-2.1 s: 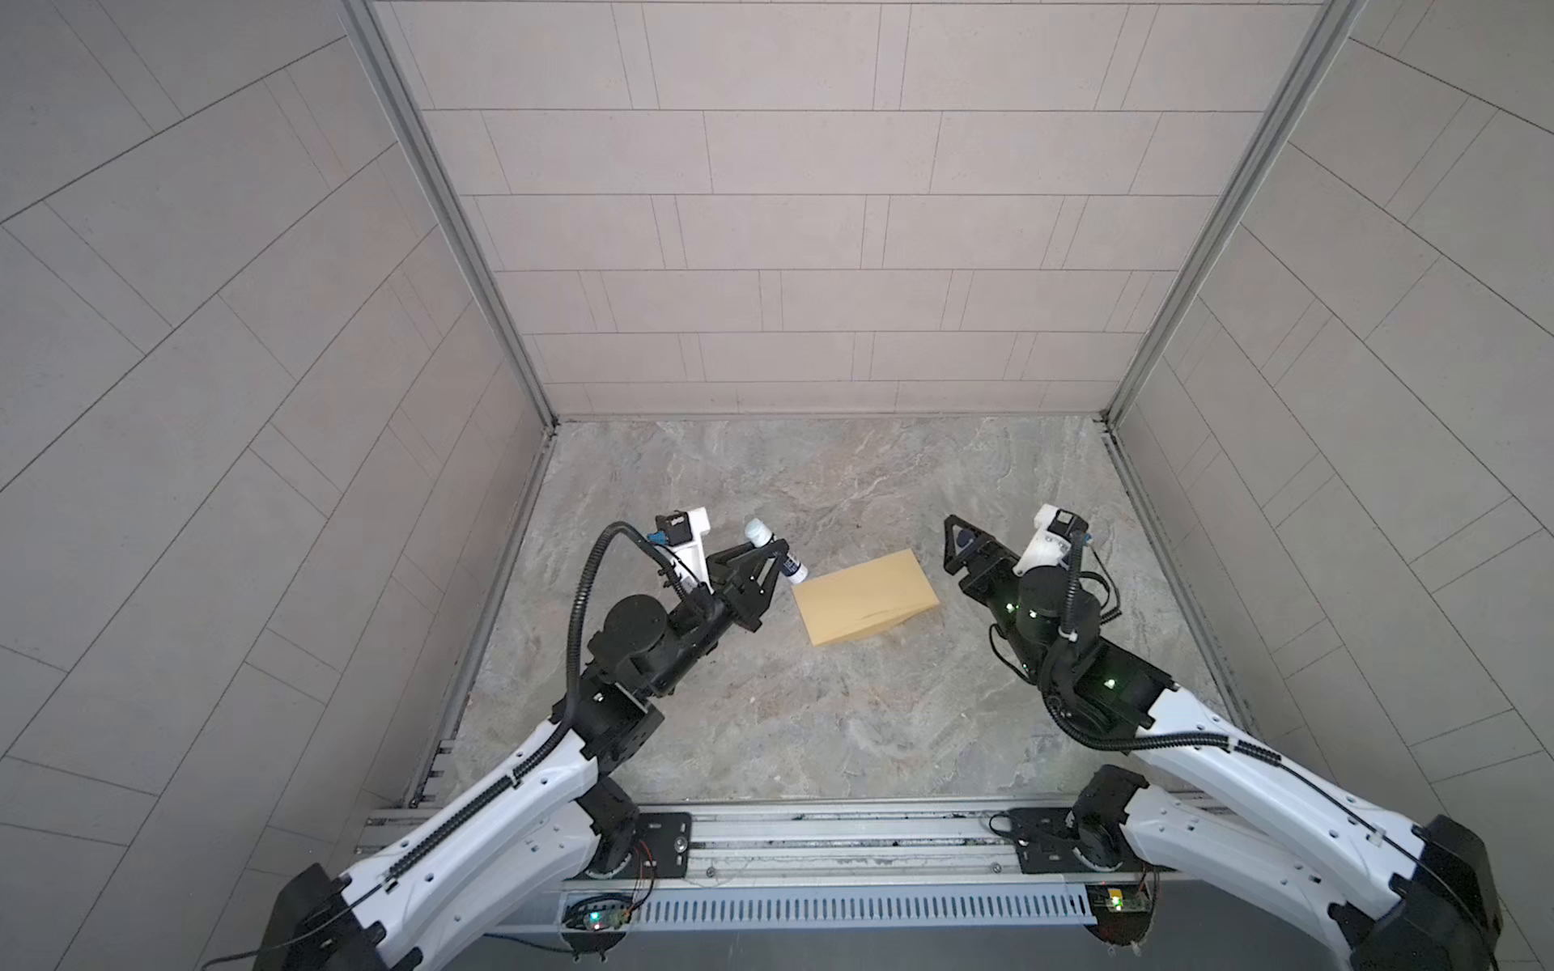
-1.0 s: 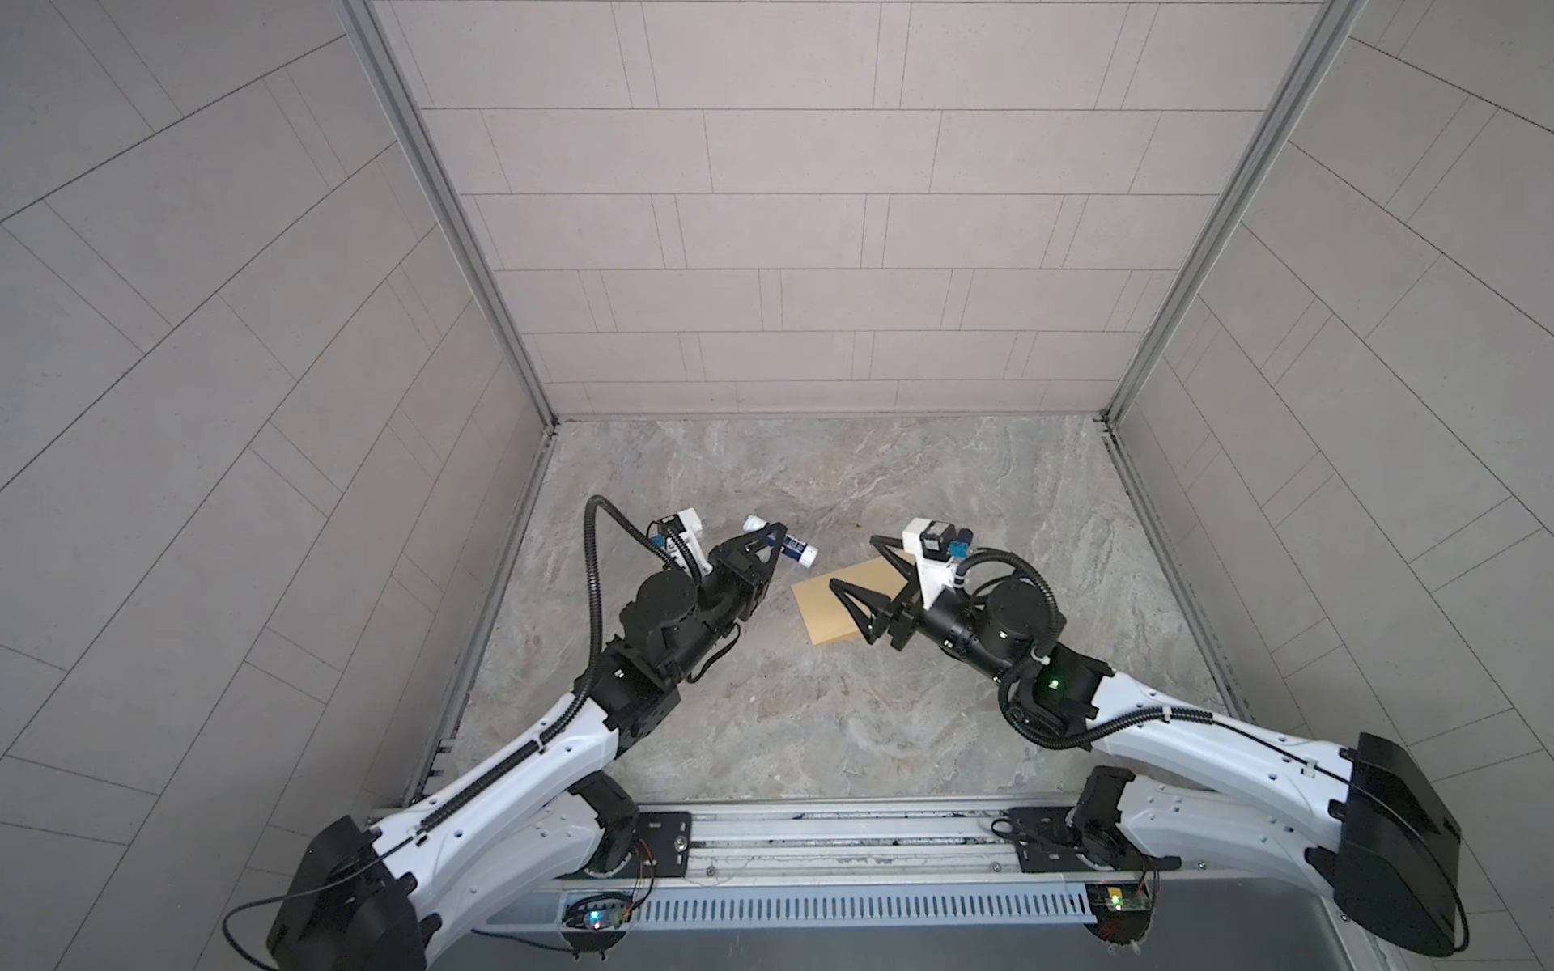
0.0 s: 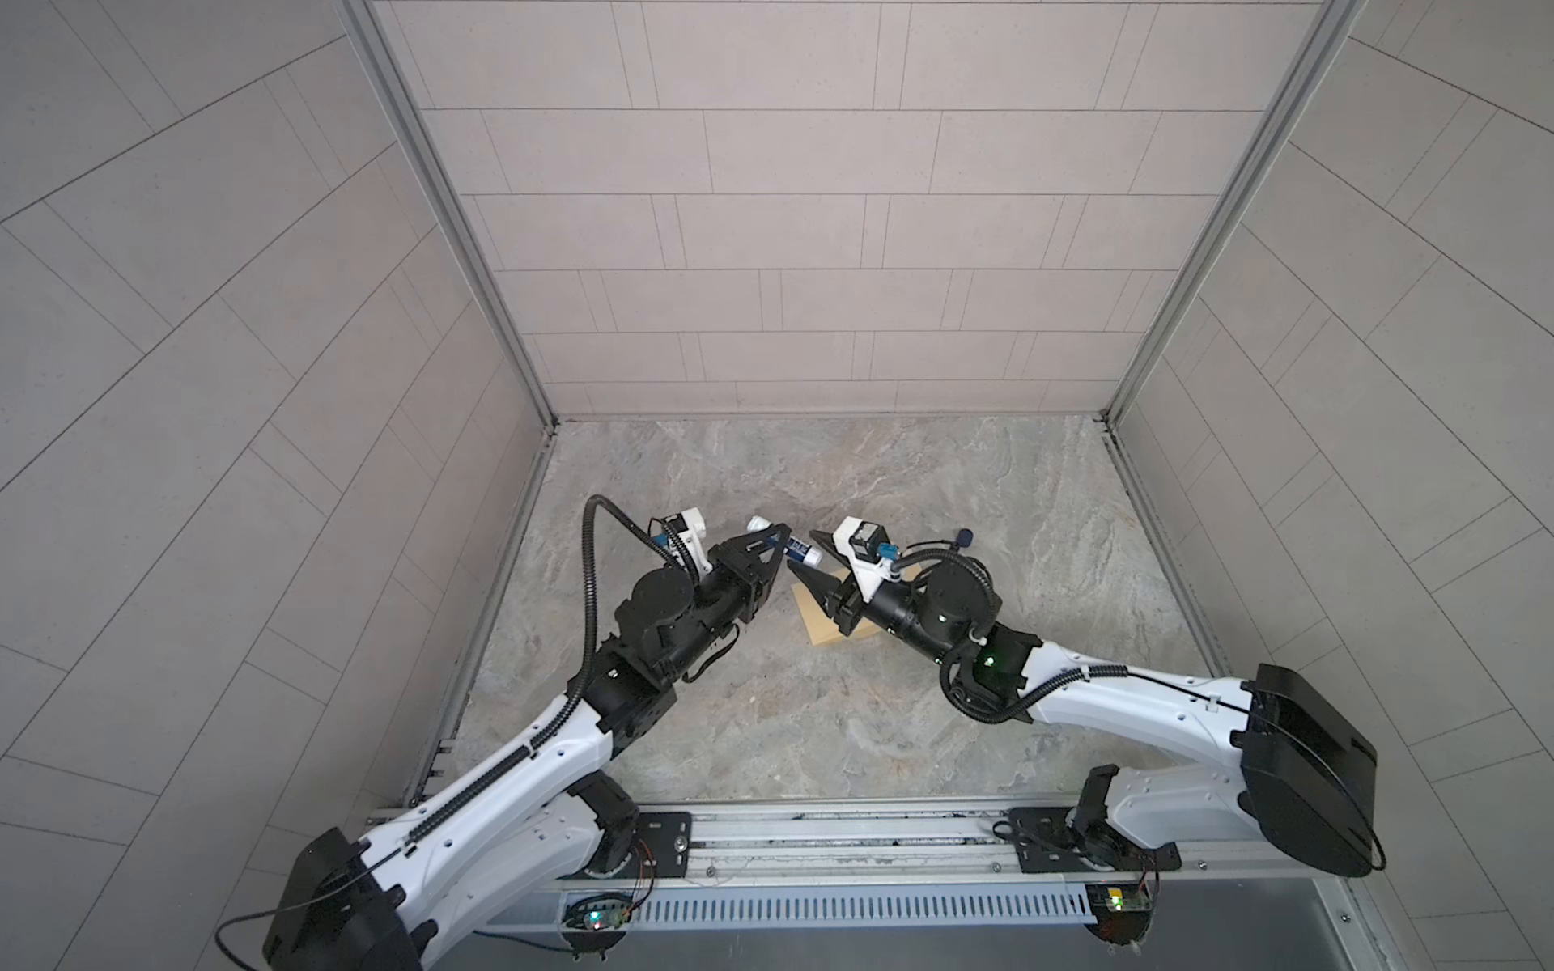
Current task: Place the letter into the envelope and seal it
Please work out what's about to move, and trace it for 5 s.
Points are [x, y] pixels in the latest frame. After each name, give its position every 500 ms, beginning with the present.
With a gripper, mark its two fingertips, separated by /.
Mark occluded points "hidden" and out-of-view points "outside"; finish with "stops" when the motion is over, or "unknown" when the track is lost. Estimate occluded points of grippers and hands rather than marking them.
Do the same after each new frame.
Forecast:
blue and white glue stick: [784, 539] [784, 537] [809, 542] [851, 551] [873, 560] [863, 571] [860, 579] stops
left gripper: [779, 527]/[789, 532] [778, 525]/[787, 530] [781, 535]/[789, 542] [788, 553]/[792, 563] [794, 570]/[796, 581] [799, 586]/[802, 596] [807, 598]/[809, 608] [815, 608]/[818, 618] stops
right gripper: [787, 558]/[811, 534] [785, 551]/[801, 534] [807, 553]/[818, 540] [846, 559]/[855, 550] [866, 567]/[874, 561] [858, 578]/[867, 575] [855, 585]/[865, 583] stops

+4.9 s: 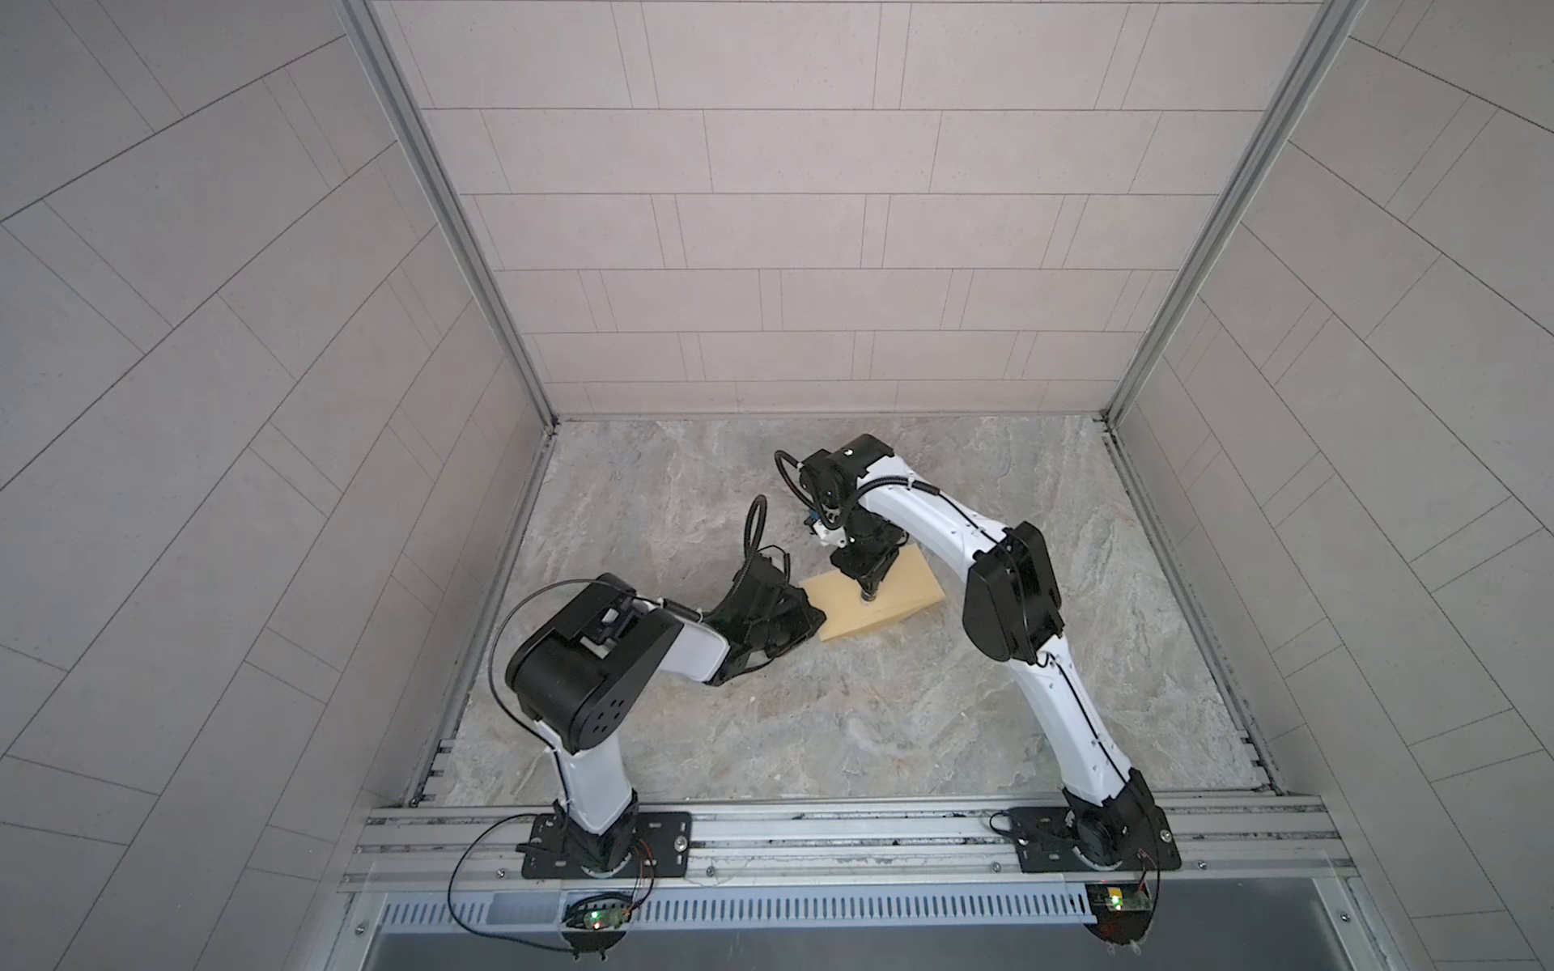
blue and white glue stick: [869, 583] [874, 580] [888, 573] [889, 562] [877, 556] [873, 563] [869, 569] [873, 570] [891, 562] [888, 544] [871, 518]
right gripper: [864, 587]/[874, 585] [869, 585]/[879, 583] [884, 577]/[894, 575] [885, 566]/[895, 566] [870, 559]/[880, 561] [867, 566]/[877, 566] [864, 573]/[874, 572] [868, 575]/[878, 572] [888, 566]/[898, 564] [883, 547]/[893, 548] [867, 519]/[874, 521]

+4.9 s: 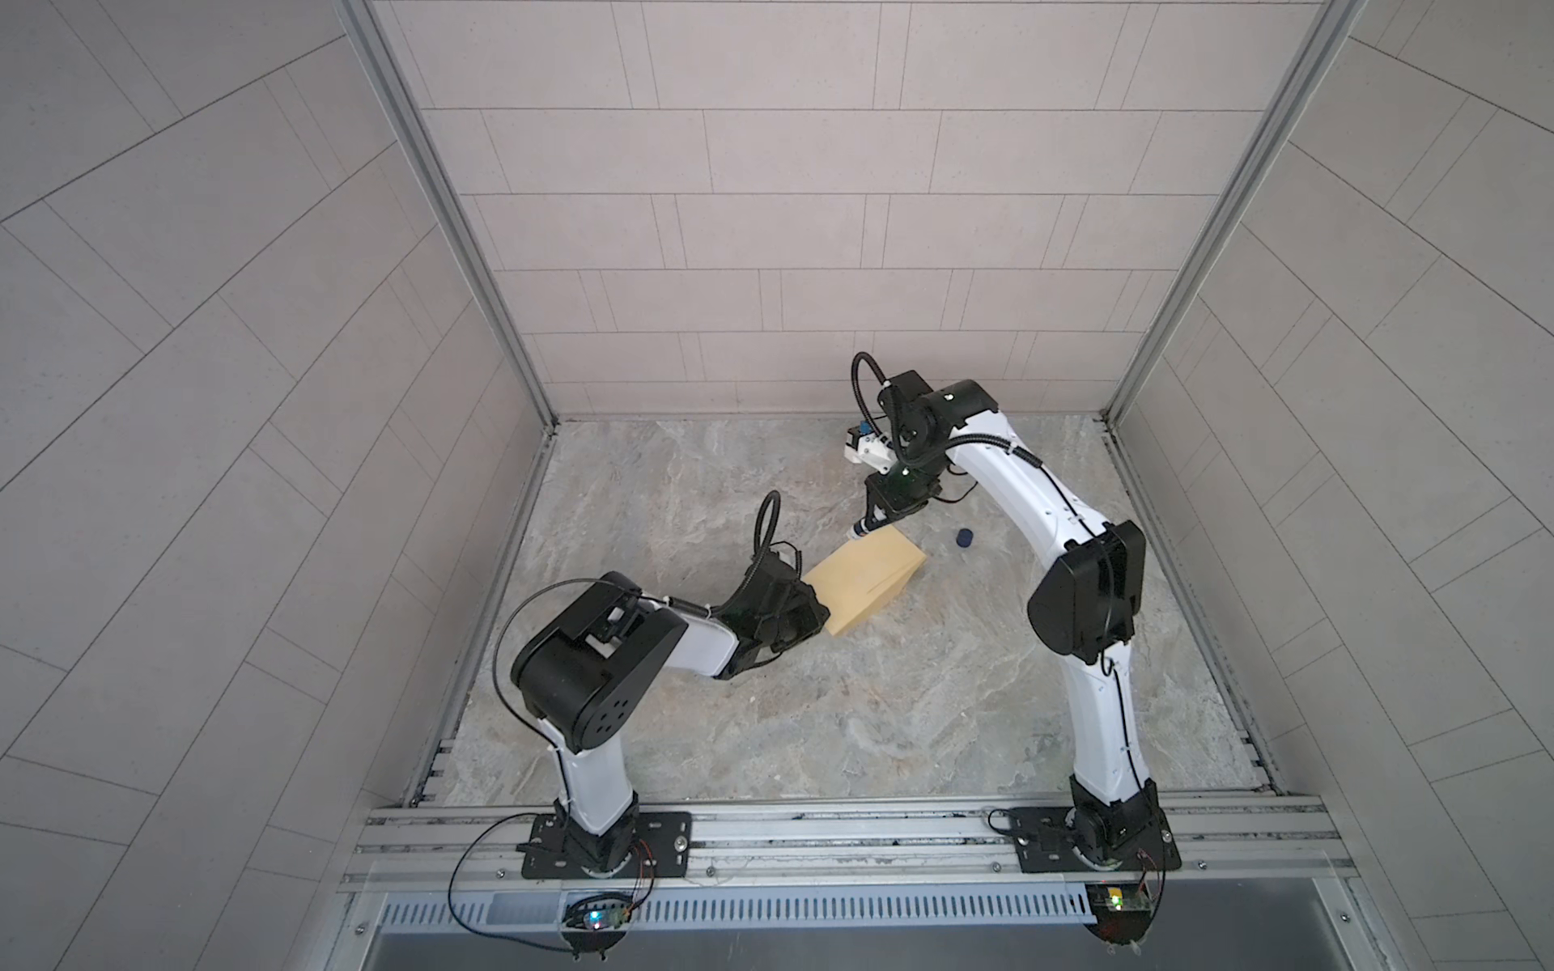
blue and white glue stick: [872, 519] [867, 512] [871, 480] [859, 478] [837, 489] [820, 500] [816, 498] [813, 498] [812, 498] [810, 499] [805, 510]
left gripper: [828, 609]/[828, 619] [816, 568]/[818, 578] [791, 515]/[798, 521] [802, 505]/[811, 510] [817, 503]/[826, 508] [813, 497]/[822, 507] stops
right gripper: [867, 519]/[874, 524] [869, 517]/[872, 510] [871, 493]/[882, 481] [859, 493]/[871, 481] [837, 506]/[849, 494] [822, 517]/[832, 502] [818, 517]/[828, 502] [815, 517]/[825, 502] [813, 518]/[824, 504] [813, 521]/[822, 506] [809, 530]/[817, 515]

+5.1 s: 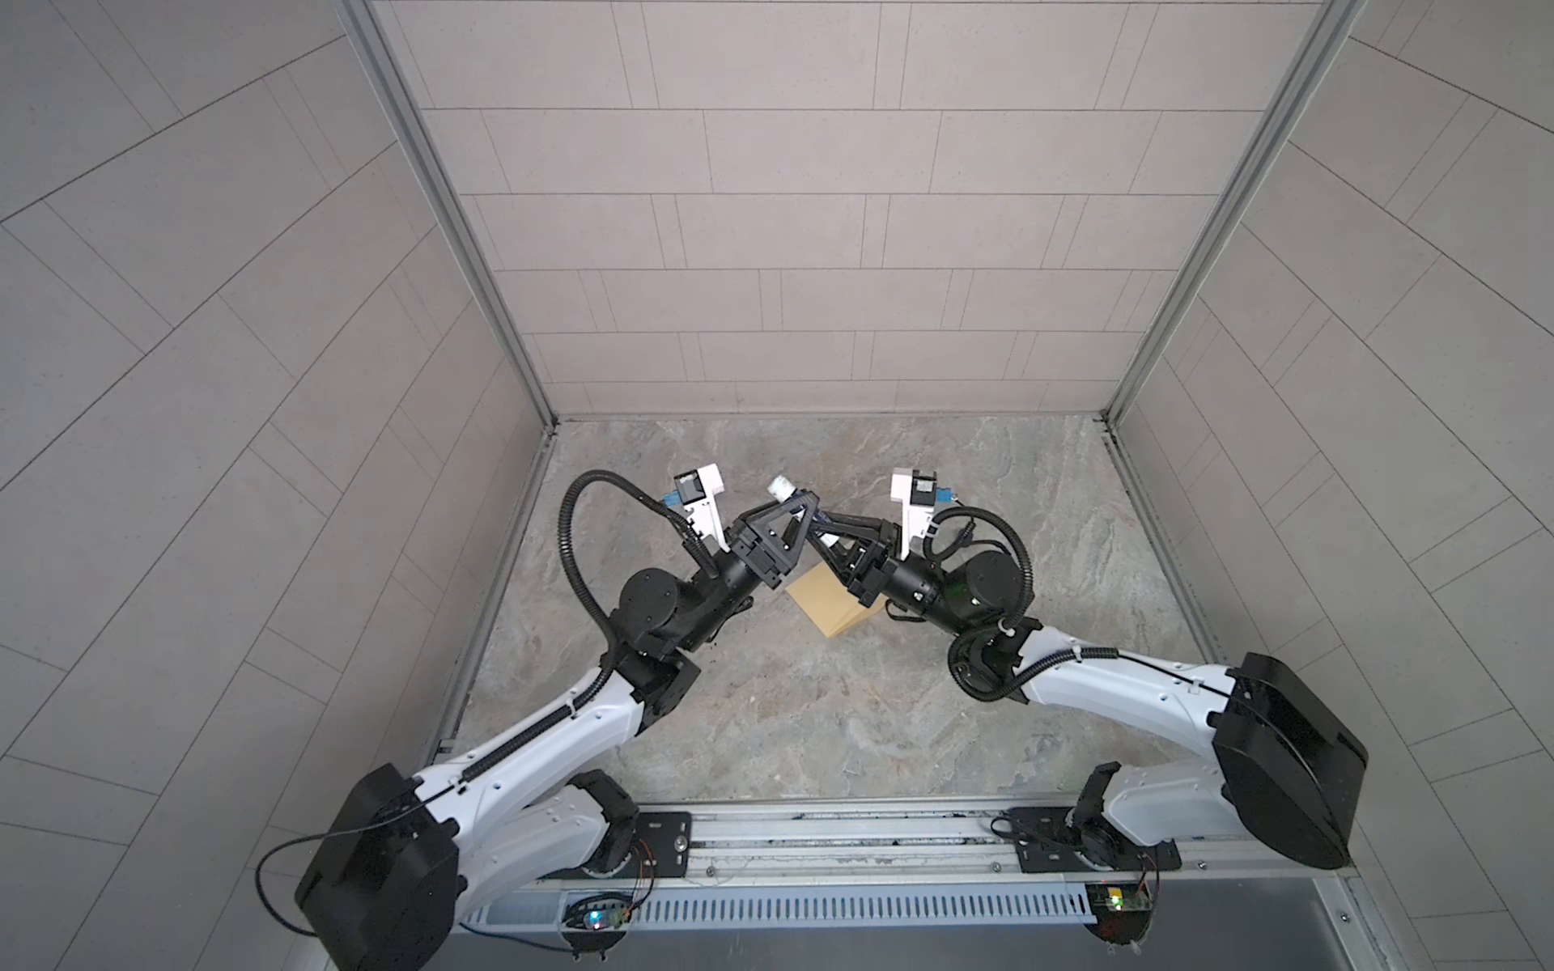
blue and white glue stick: [804, 512] [801, 512] [803, 515] [804, 517] [800, 517] [799, 517] [794, 533] [776, 553] stops
left gripper: [804, 493]/[816, 500] [801, 493]/[814, 500] [803, 496]/[815, 503] [802, 498]/[814, 505] [798, 498]/[810, 505] [800, 499]/[812, 507] [798, 518]/[808, 525] [784, 539]/[790, 549] stops
right gripper: [809, 532]/[816, 517] [806, 532]/[814, 517] [806, 535]/[815, 519] [806, 536]/[816, 519] [803, 535]/[812, 519] [803, 539]/[818, 521] [836, 547]/[865, 513] [869, 545]/[892, 526] [878, 560]/[893, 545] [882, 572]/[892, 556] [885, 584]/[891, 567]

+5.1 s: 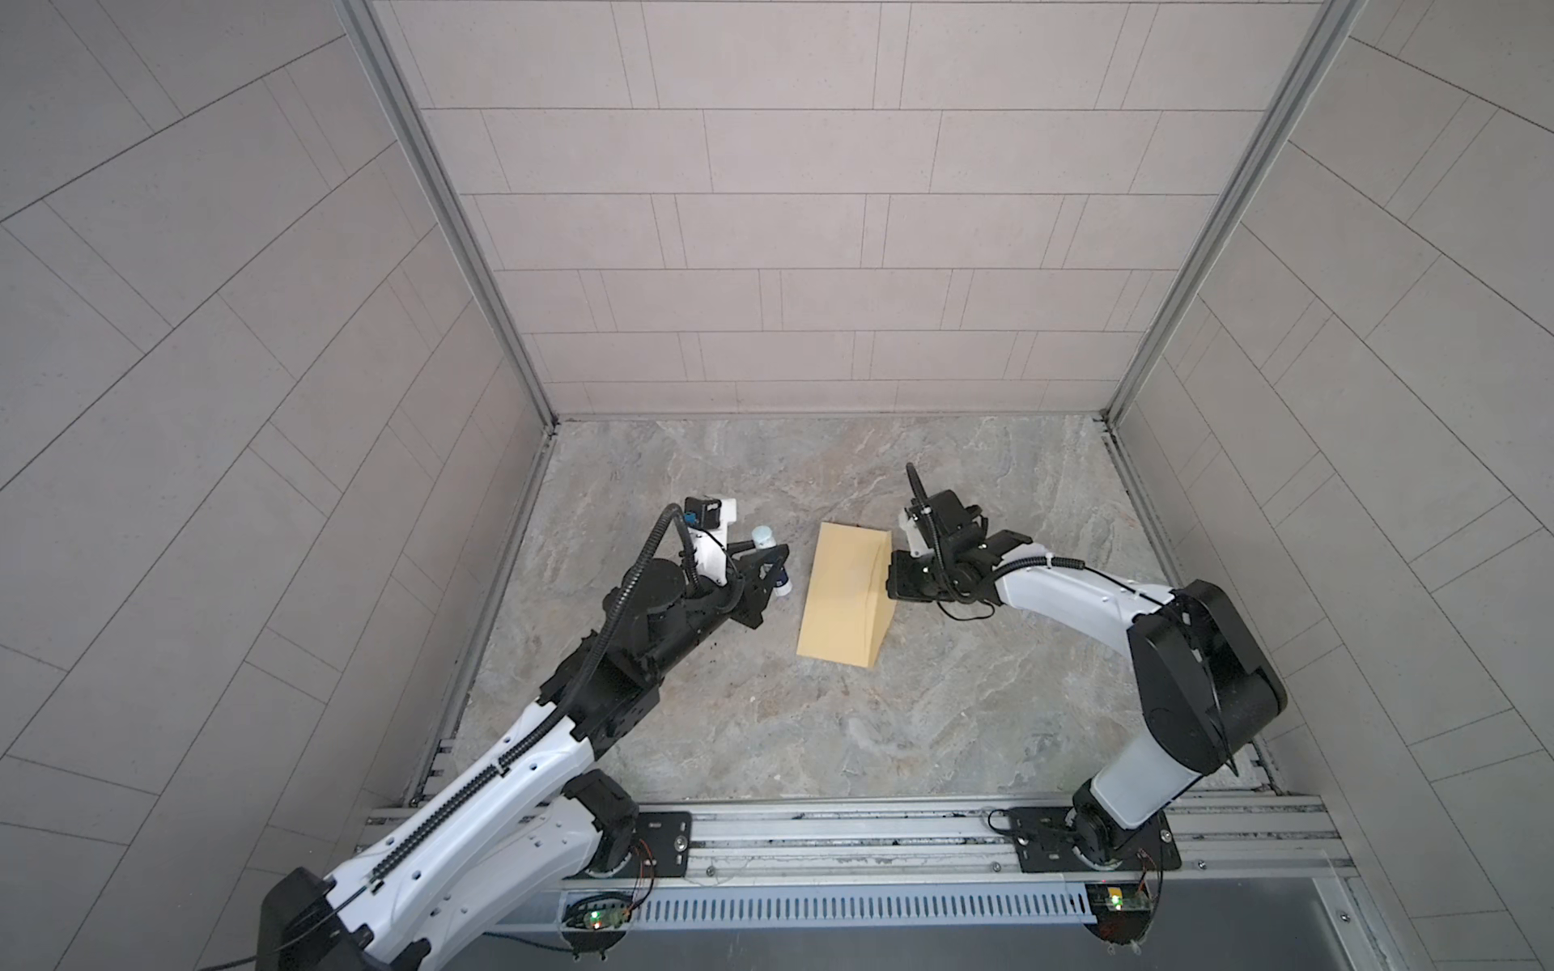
tan envelope: [847, 595] [862, 611] [864, 622] stops
blue and white glue stick: [772, 561] [768, 569] [773, 580] [785, 588] [797, 596] [809, 609] [816, 621] stops
left gripper: [782, 546]/[787, 558] [780, 556]/[783, 566] [785, 566]/[788, 576] [796, 575]/[798, 584] [807, 583]/[809, 593] [821, 595]/[821, 604] [828, 604]/[830, 614] stops
right gripper: [886, 587]/[891, 570] [894, 587]/[891, 566] [892, 587]/[887, 564] [910, 577]/[917, 558] [932, 566]/[951, 552] [925, 570]/[935, 566] [923, 587]/[928, 583] [908, 590]/[913, 585] [884, 602]/[889, 597] [874, 619]/[877, 614] [869, 621]/[872, 617]

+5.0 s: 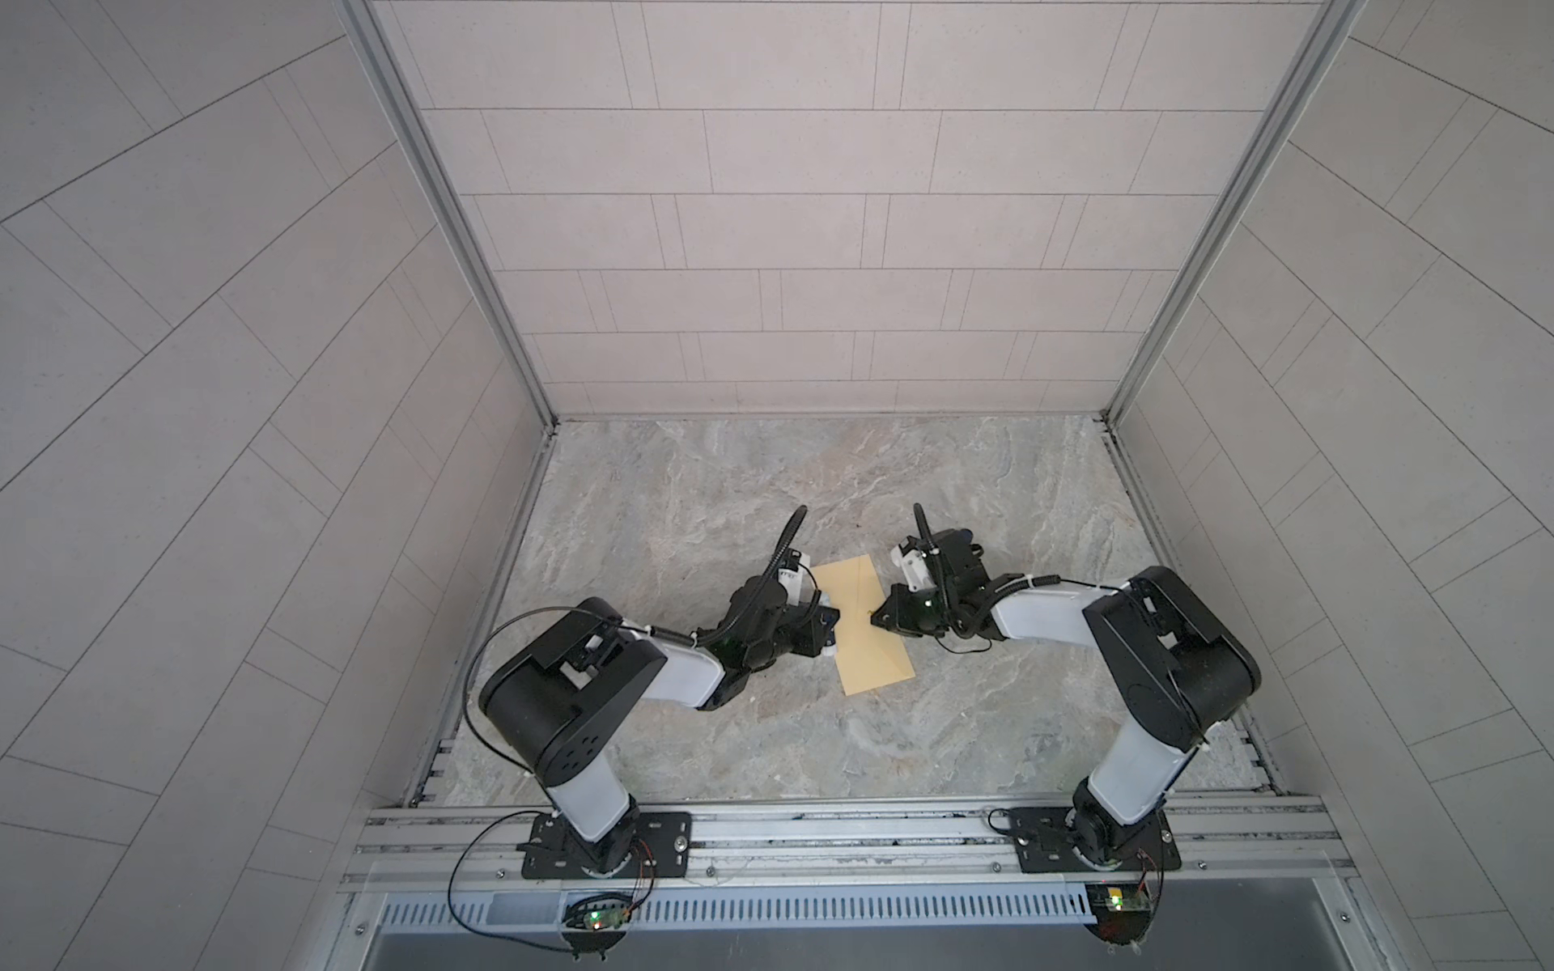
blue and white glue stick: [823, 626] [822, 626] [822, 622] [832, 595] stops
left gripper: [838, 612]/[838, 619] [836, 610]/[836, 619] [837, 605]/[837, 615] [846, 578]/[846, 588] stops
right gripper: [869, 621]/[872, 617] [860, 619]/[862, 614] [854, 609]/[856, 605] [862, 566]/[866, 561] [862, 582]/[864, 578] [859, 593]/[862, 588] stops

